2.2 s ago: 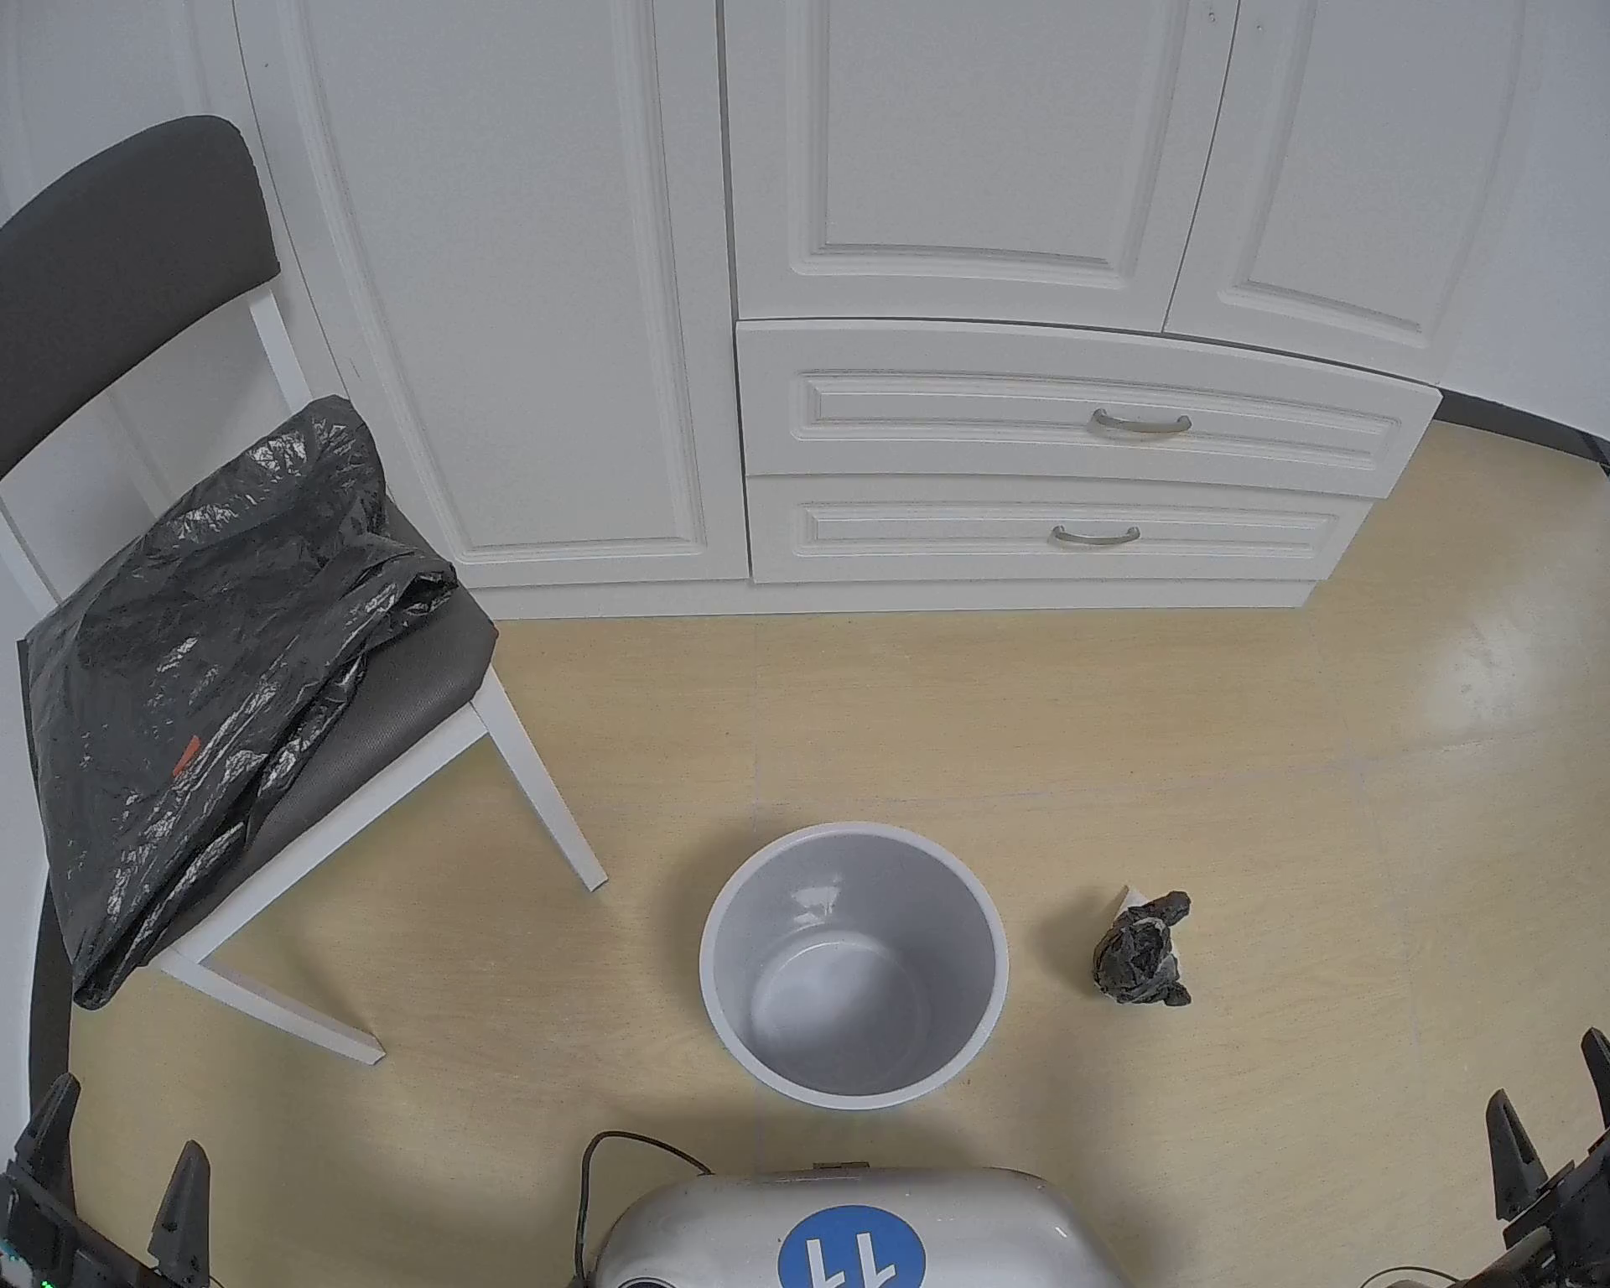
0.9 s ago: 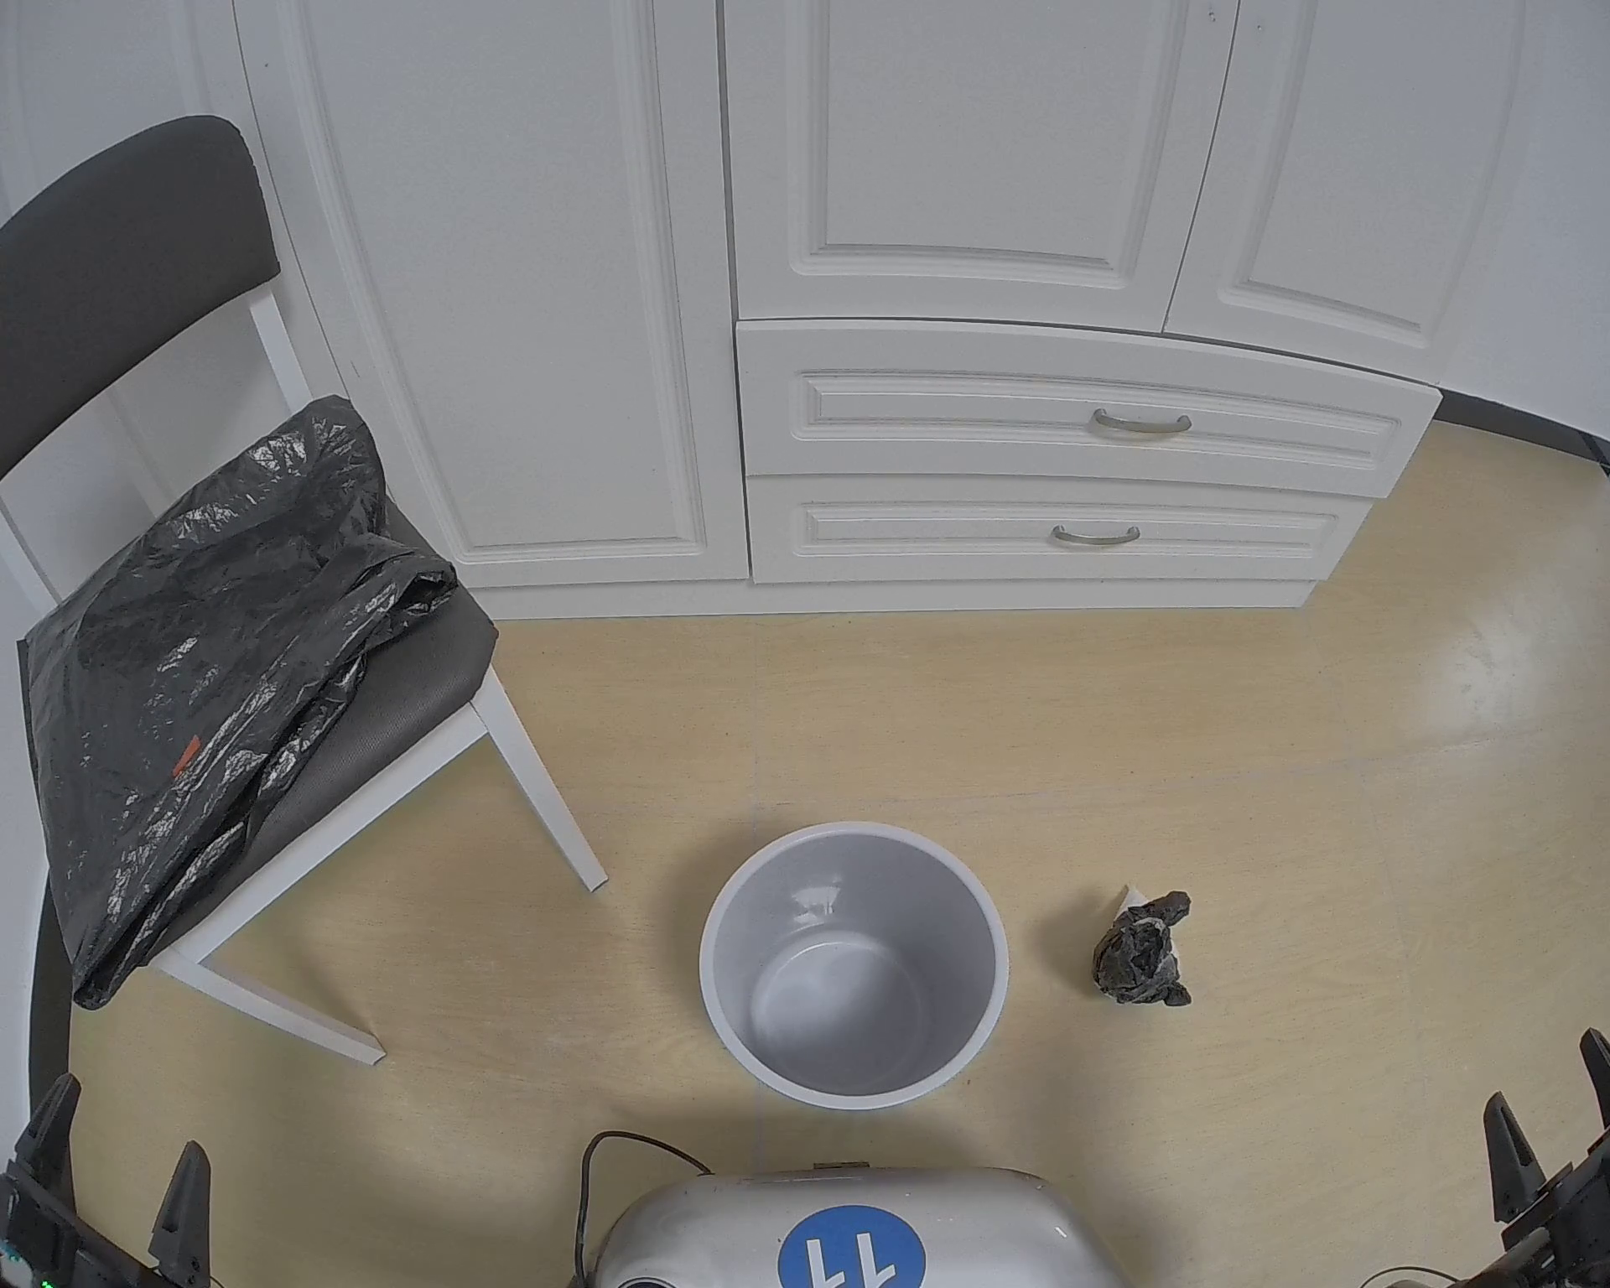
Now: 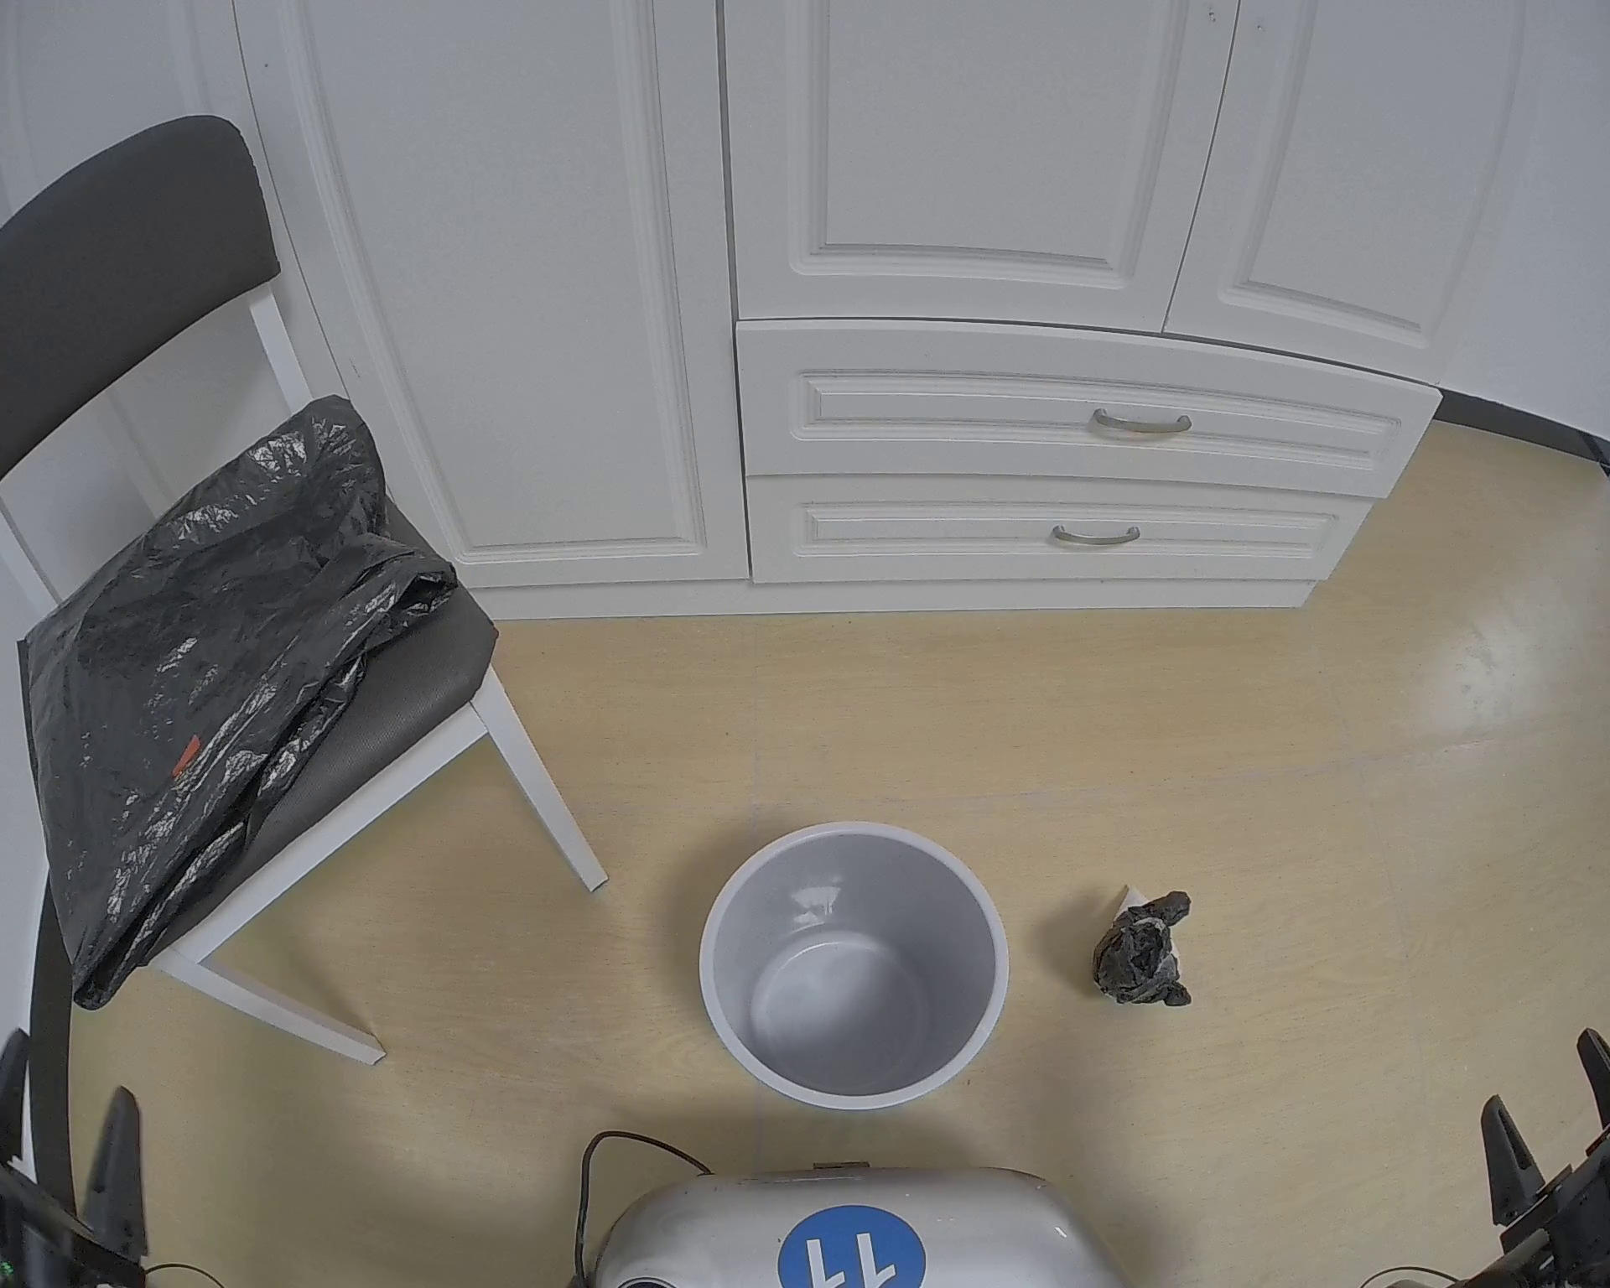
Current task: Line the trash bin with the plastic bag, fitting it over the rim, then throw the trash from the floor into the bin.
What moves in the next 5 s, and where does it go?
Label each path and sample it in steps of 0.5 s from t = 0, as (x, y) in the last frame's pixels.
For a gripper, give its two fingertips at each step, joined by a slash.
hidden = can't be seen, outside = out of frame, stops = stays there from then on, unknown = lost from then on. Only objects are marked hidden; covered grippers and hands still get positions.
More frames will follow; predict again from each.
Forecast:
robot's left gripper: (26, 1036)/(125, 1092) outside/(34, 1009) outside/(85, 879) outside/(91, 928) (15, 926)/(113, 995) (13, 926)/(105, 982) (5, 907)/(96, 958) (5, 891)/(95, 924) outside/(72, 885) outside/(73, 890) (36, 885)/(41, 886)
robot's right gripper: (1494, 1101)/(1582, 1038) (1577, 1034)/outside (1547, 835)/(1608, 805) (1481, 777)/(1549, 763) (1469, 784)/(1538, 770) (1473, 775)/(1540, 766) (1480, 768)/(1546, 760) (1482, 768)/(1546, 760) (1483, 772)/(1547, 762) stops

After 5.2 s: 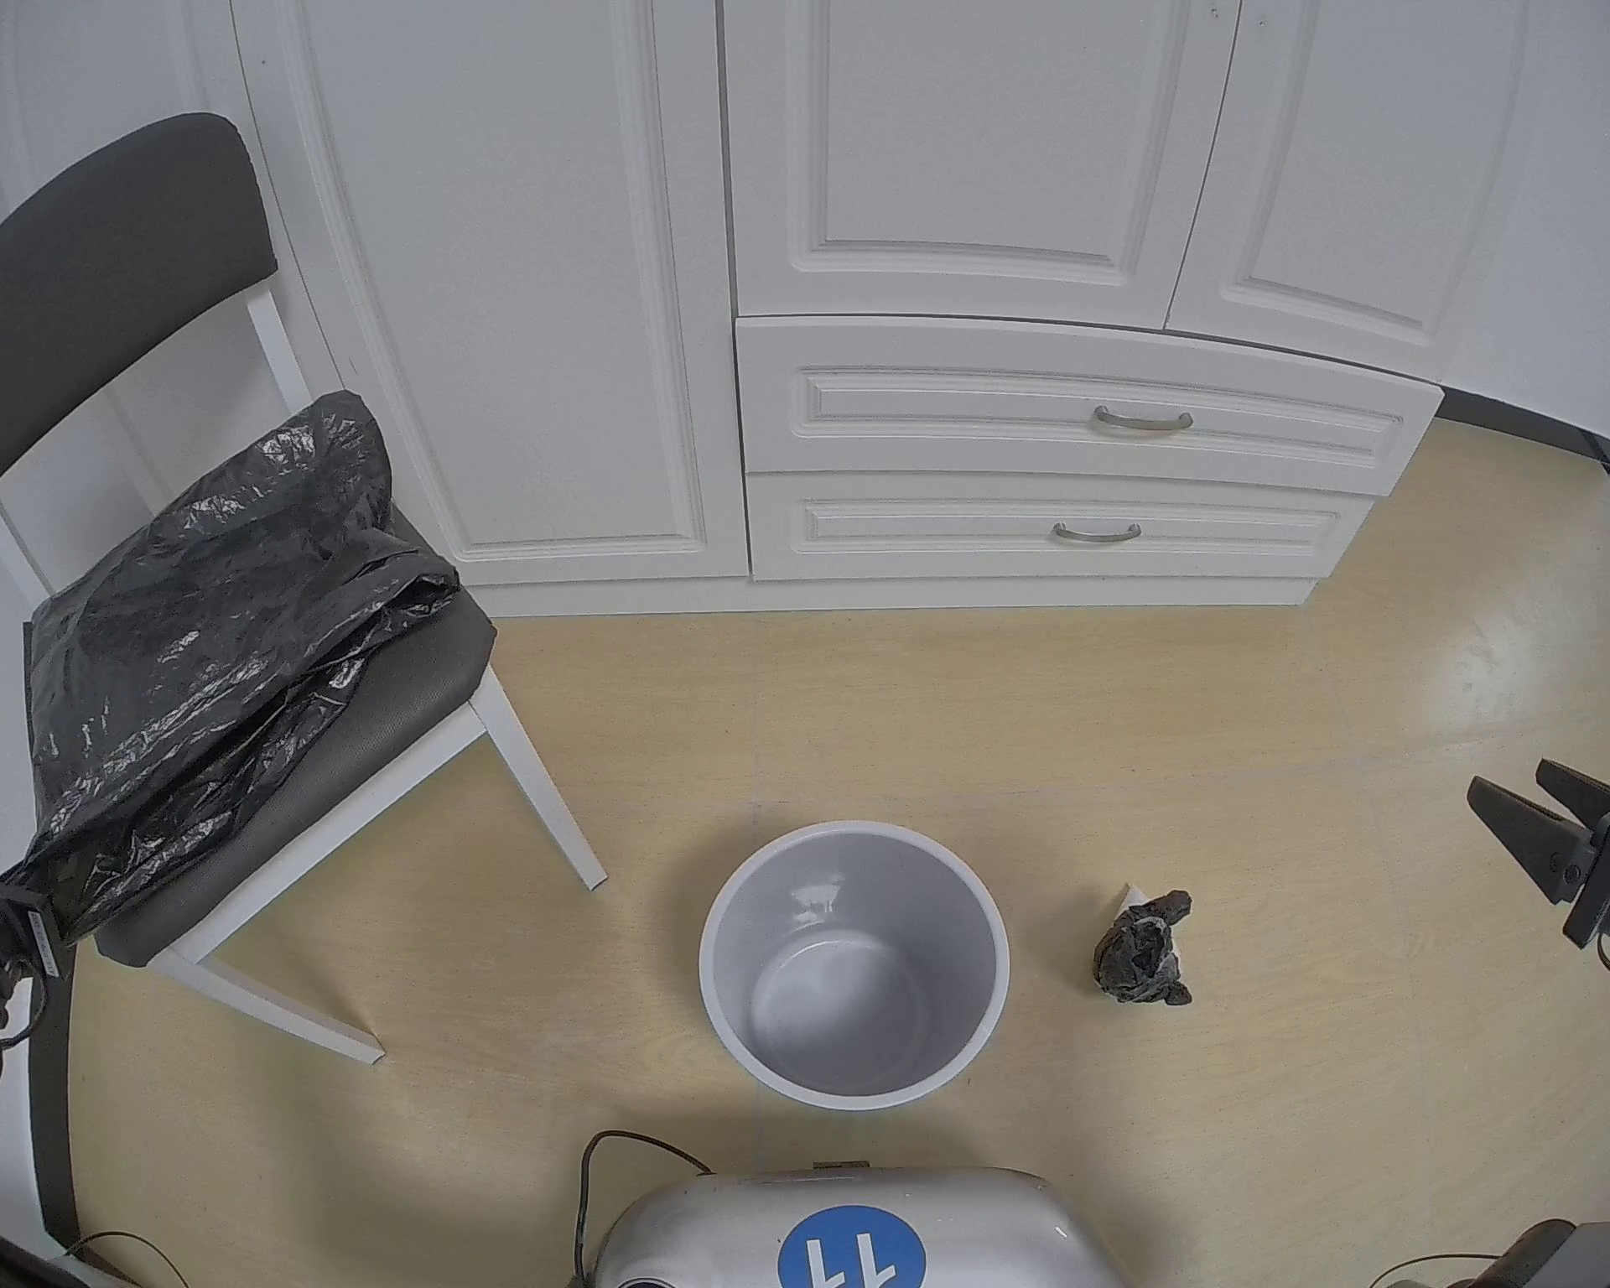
black plastic bag with red mark: (219, 649) (271, 626) (330, 630) (370, 690) (408, 745) (405, 769) (399, 772) (395, 772) (425, 773) (560, 776) (726, 773)
robot's left gripper: (35, 866)/(39, 866) (71, 746)/(76, 746) (109, 655)/(113, 658) (73, 625)/(76, 629) (80, 637)/(81, 642) (86, 653)/(87, 658) (105, 657)/(106, 662) (106, 657)/(107, 662) (118, 679)/(119, 685) (224, 773)/(227, 779) (343, 954)/(349, 960)
robot's right gripper: (1479, 786)/(1542, 769) (1459, 787)/(1524, 759) (1300, 716)/(1393, 684) (1085, 706)/(1208, 701) (872, 866)/(1021, 837) (762, 875)/(913, 859) (747, 892)/(894, 878) (704, 835)/(840, 846) (762, 829)/(790, 832) (885, 743)/(893, 743) (1112, 650)/(1120, 648)

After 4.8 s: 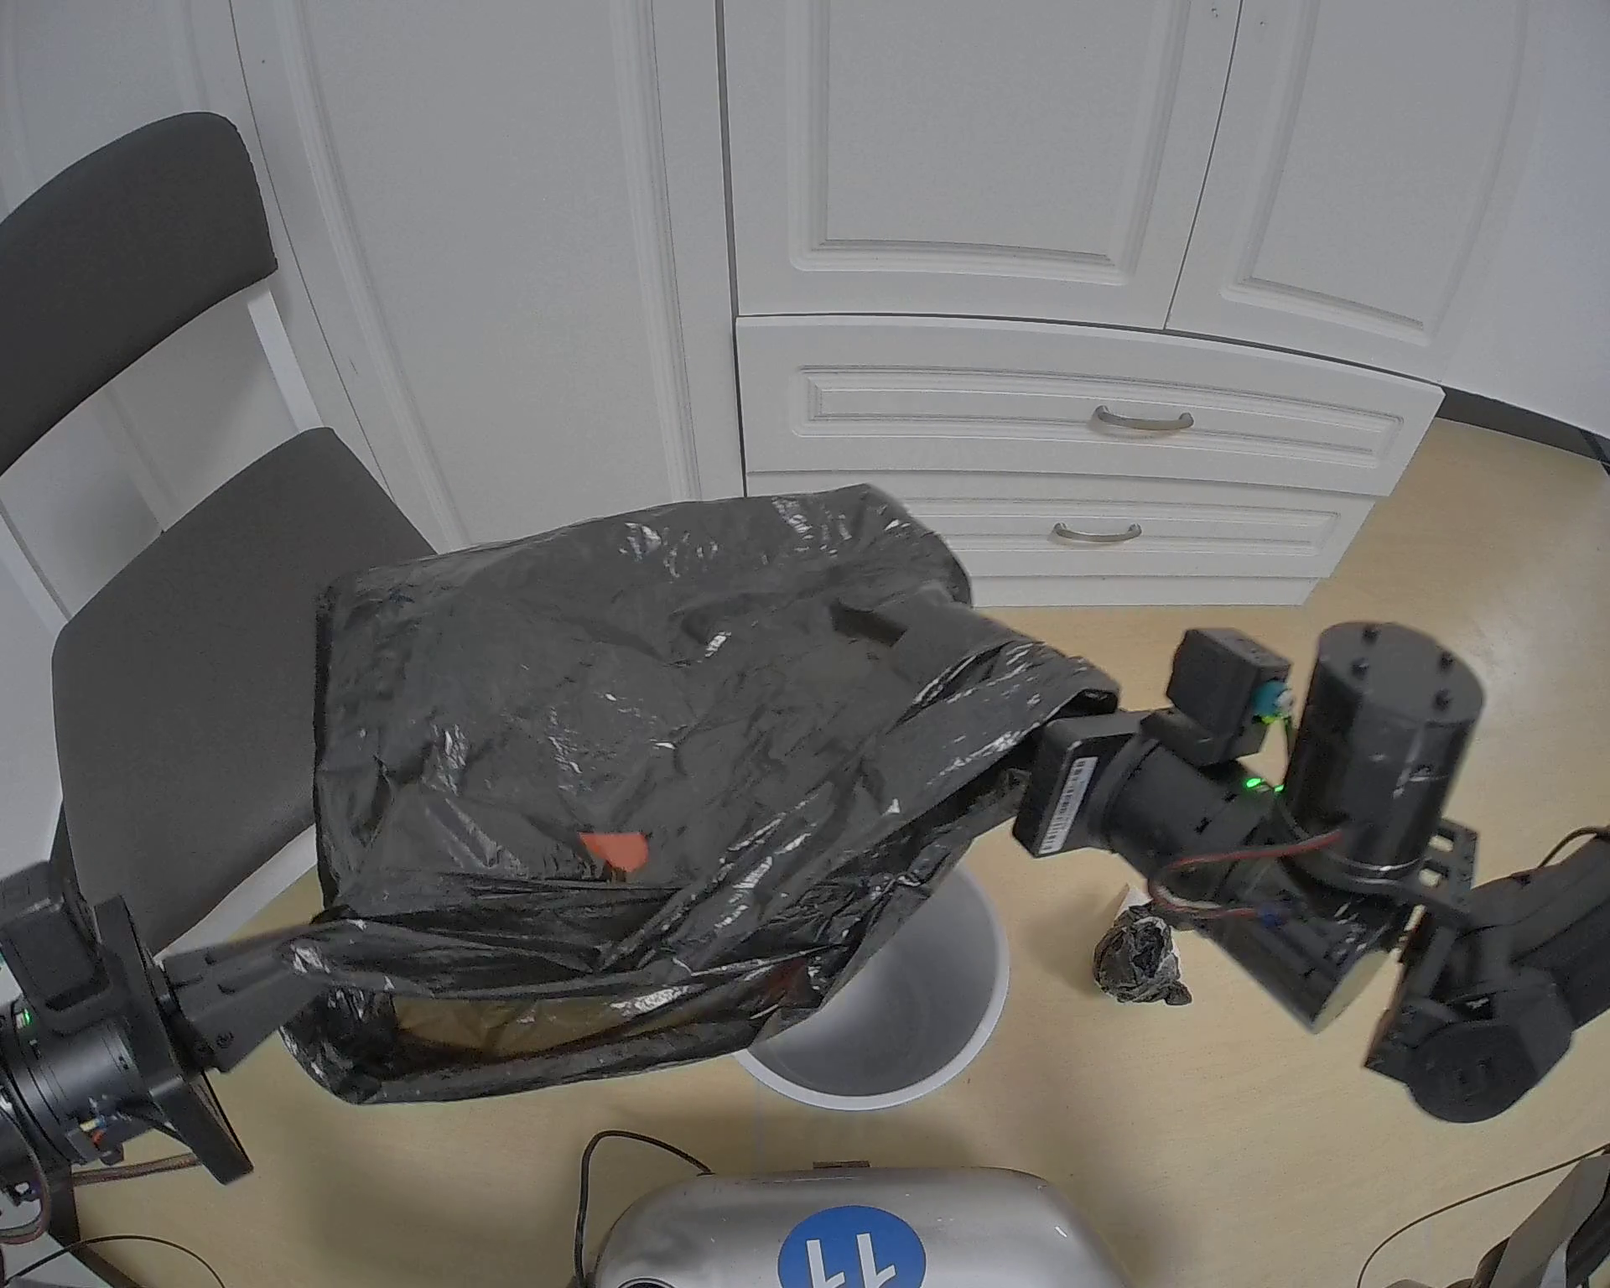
black plastic bag with red mark: (669, 777) (813, 767) (870, 883) (853, 974) (817, 1044) (786, 1072) (741, 1026) (712, 995) (735, 1009) (770, 955) (783, 968)
robot's left gripper: (334, 937)/(340, 945) (346, 920)/(354, 926) (340, 932)/(347, 940) (346, 938)/(353, 946) (382, 967)/(388, 976) (497, 983)/(504, 992) (683, 998)/(692, 1007) (703, 962)/(712, 970) (737, 881)/(746, 886) (768, 891)/(777, 896) (776, 1010)/(784, 1014)
robot's right gripper: (1022, 675)/(1030, 675) (1213, 729)/(1221, 724) (1270, 868)/(1277, 860) (1248, 929)/(1255, 920) (1161, 1069)/(1167, 1060) (1048, 1089)/(1054, 1080) (832, 1072)/(840, 1064) (797, 1127)/(804, 1120) (814, 1030)/(821, 1025) (860, 1010)/(867, 1005) (897, 986)/(904, 983)

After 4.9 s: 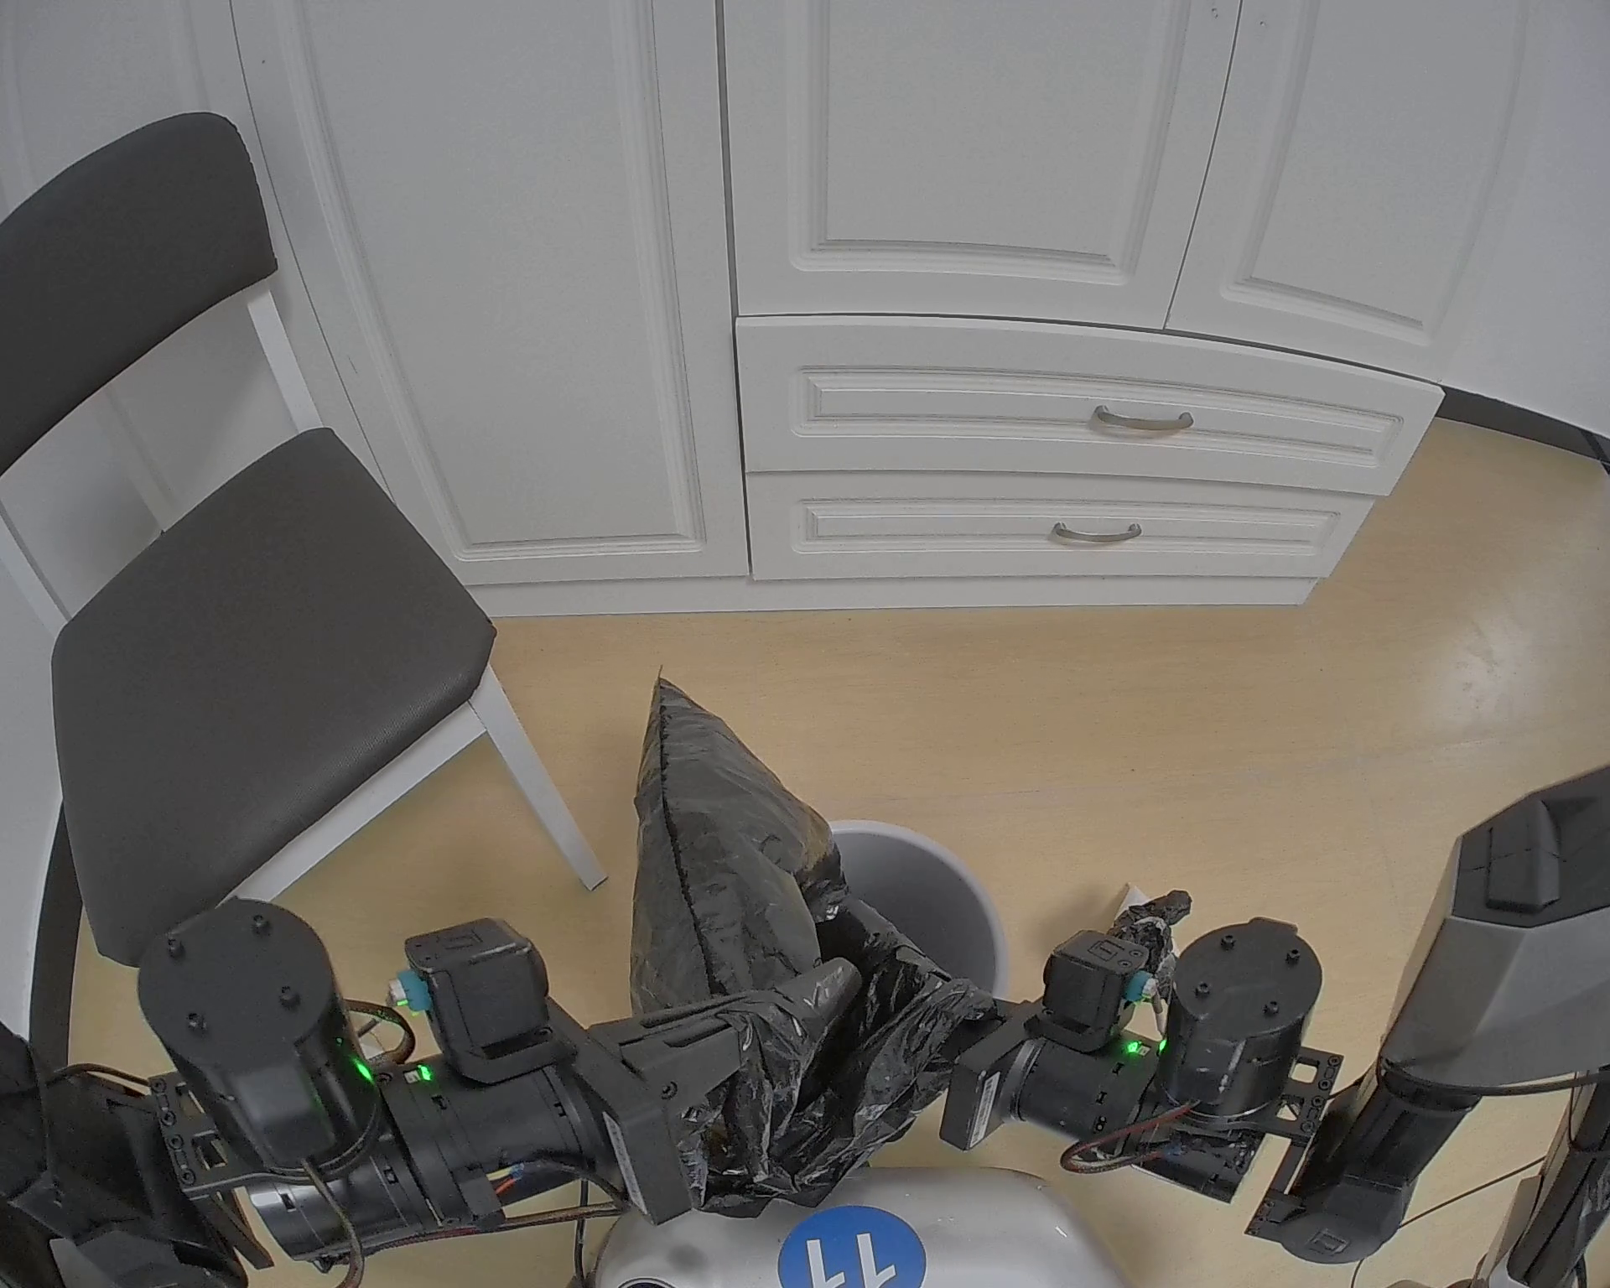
black plastic bag with red mark: (780, 971) (797, 956) (793, 954) (789, 953) (785, 951) (780, 943) (775, 934) (770, 926) (768, 924) (770, 918) (774, 912)
robot's left gripper: (770, 1006)/(778, 1011) (779, 919)/(787, 920) (772, 871)/(780, 871) (766, 853)/(773, 853) (768, 853)/(776, 853) (777, 858)/(785, 857) (788, 859)/(796, 858) (783, 852)/(791, 852) (782, 846)/(790, 846) (784, 846)/(792, 846) (780, 860)/(788, 860)
robot's right gripper: (892, 994)/(898, 991) (912, 974)/(918, 971) (849, 1038)/(964, 973) (857, 1130)/(959, 1042) (796, 1136)/(902, 1052) (731, 1049)/(863, 989) (691, 967)/(840, 927) (674, 968)/(825, 931) (655, 988)/(809, 946) (654, 976)/(801, 944) (752, 946)/(760, 944)

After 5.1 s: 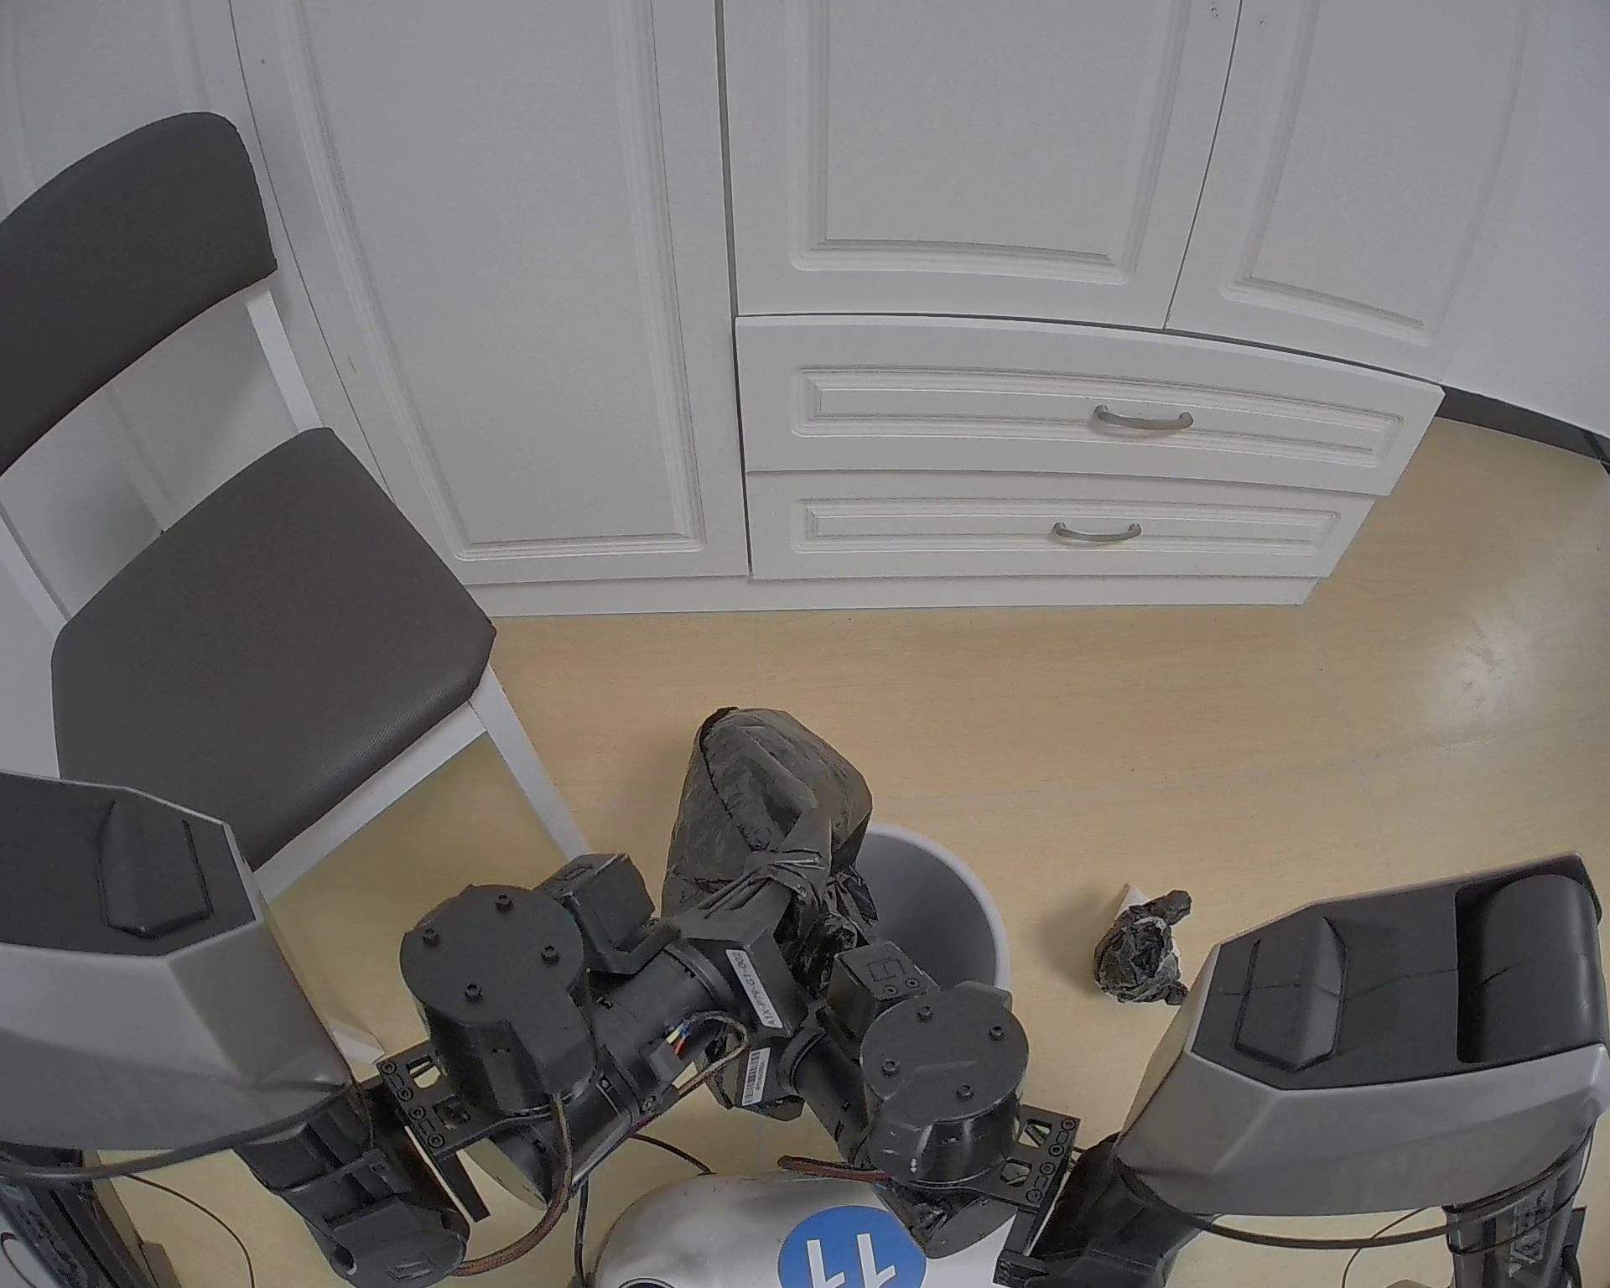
black plastic bag with red mark: (775, 911) (789, 913) (820, 914) (834, 928) (867, 941) (883, 944) (887, 940) (890, 936) (896, 933) (923, 933) (881, 936)
robot's left gripper: (779, 872)/(787, 871) (658, 935)/(808, 955) (552, 943)/(689, 990) (554, 889)/(690, 901) (587, 813)/(709, 805) (577, 770)/(685, 745) (663, 880)/(782, 873) (754, 963)/(884, 964) (784, 996)/(905, 992) (837, 1026)/(961, 1027) (793, 1029)/(910, 1021)
robot's right gripper: (754, 943)/(762, 941) (781, 948)/(789, 946) (846, 928)/(854, 926) (851, 925)/(858, 925) (913, 941)/(920, 941) (973, 1039)/(979, 1038) (952, 984)/(959, 984) (925, 927)/(932, 927) (901, 918)/(909, 918) (931, 920)/(940, 920) (880, 929)/(888, 929)

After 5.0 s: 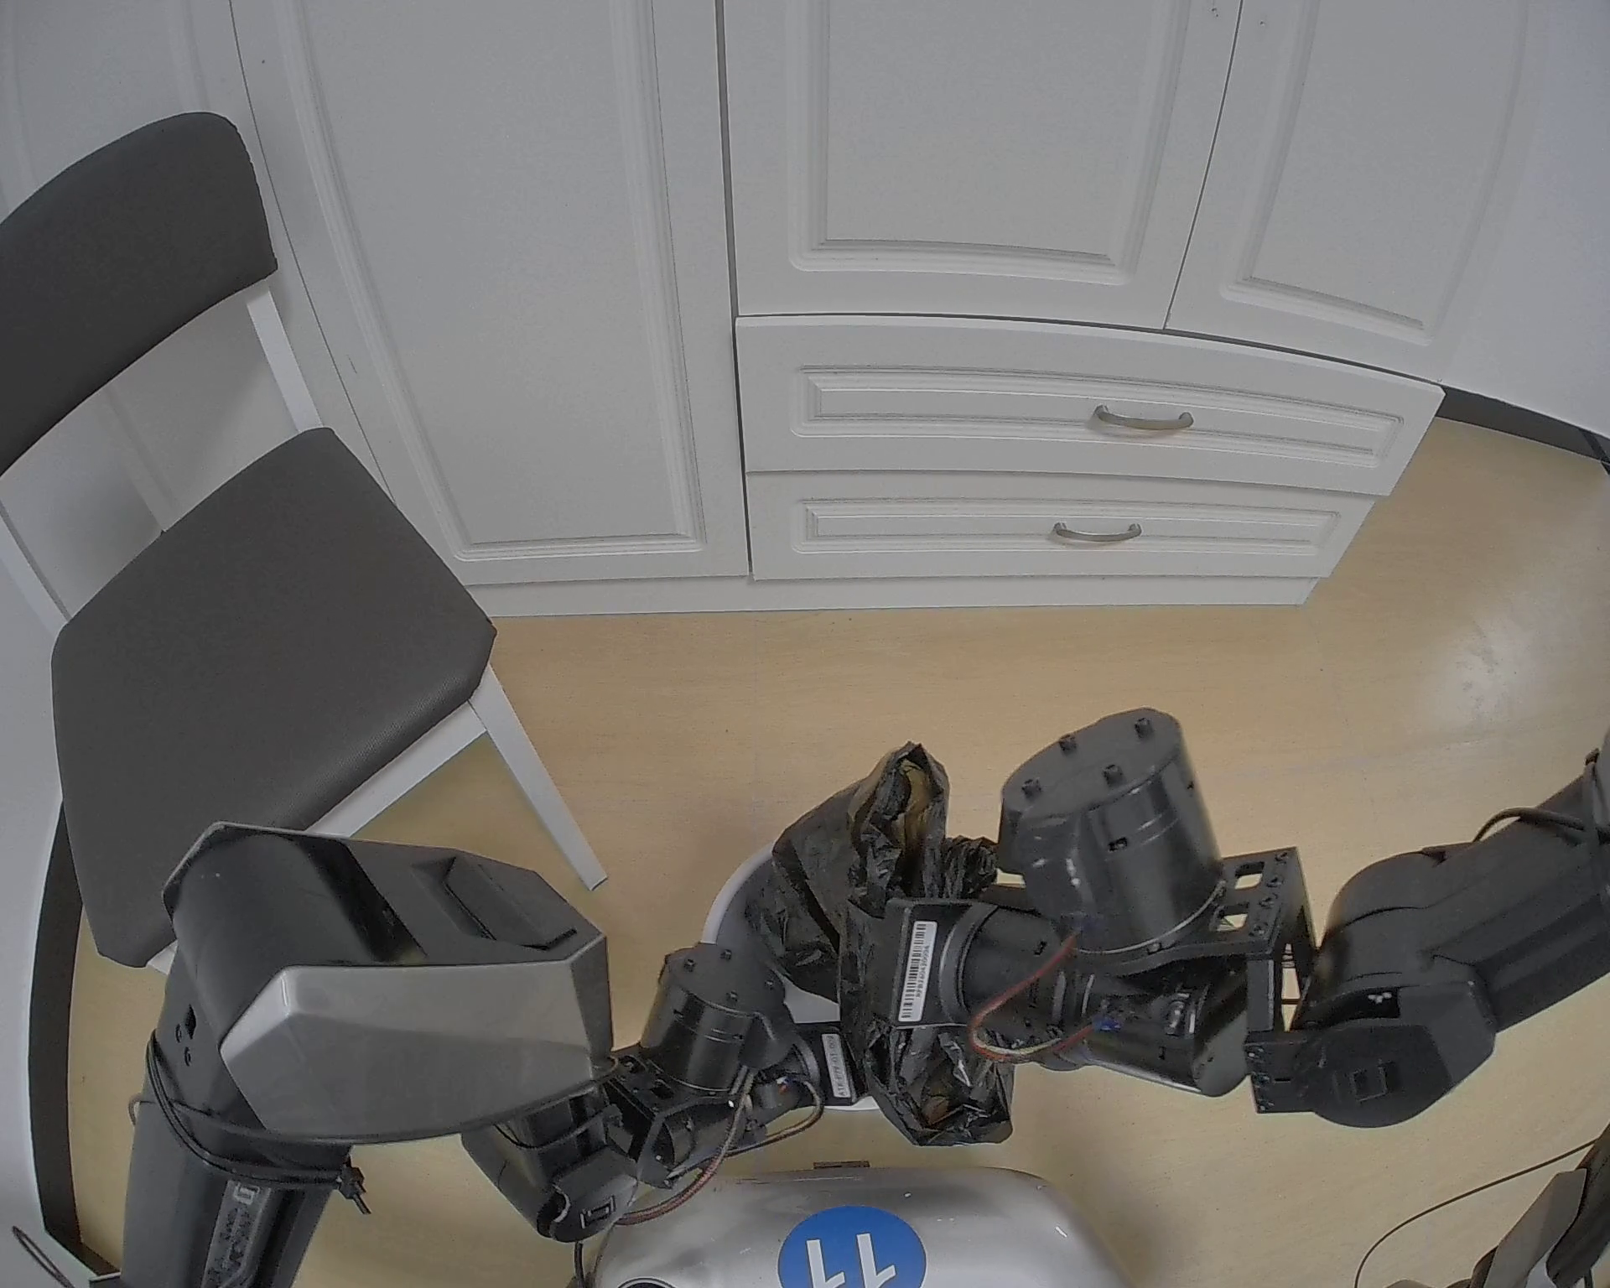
black plastic bag with red mark: (881, 936) (840, 941) (816, 941) (791, 941) (785, 904) (787, 870) (790, 868) (805, 860) (805, 863) (808, 870) (820, 888)
robot's left gripper: (793, 1029)/(910, 1021) (666, 1082)/(786, 1079) (689, 1150)/(816, 1199) (823, 1100)/(950, 1144) (832, 988)/(949, 999) (788, 933)/(897, 930) (781, 925)/(890, 921) (770, 924)/(881, 938) (772, 932)/(887, 937) (745, 957)/(871, 958) (650, 964)/(785, 976)
robot's right gripper: (880, 929)/(888, 929) (811, 922)/(819, 923) (744, 892)/(751, 894) (735, 879)/(742, 881) (764, 821)/(770, 824) (788, 815)/(793, 817) (784, 822)/(789, 825) (803, 818)/(808, 820) (817, 809)/(823, 811) (815, 808)/(820, 811) (833, 820)/(838, 822)

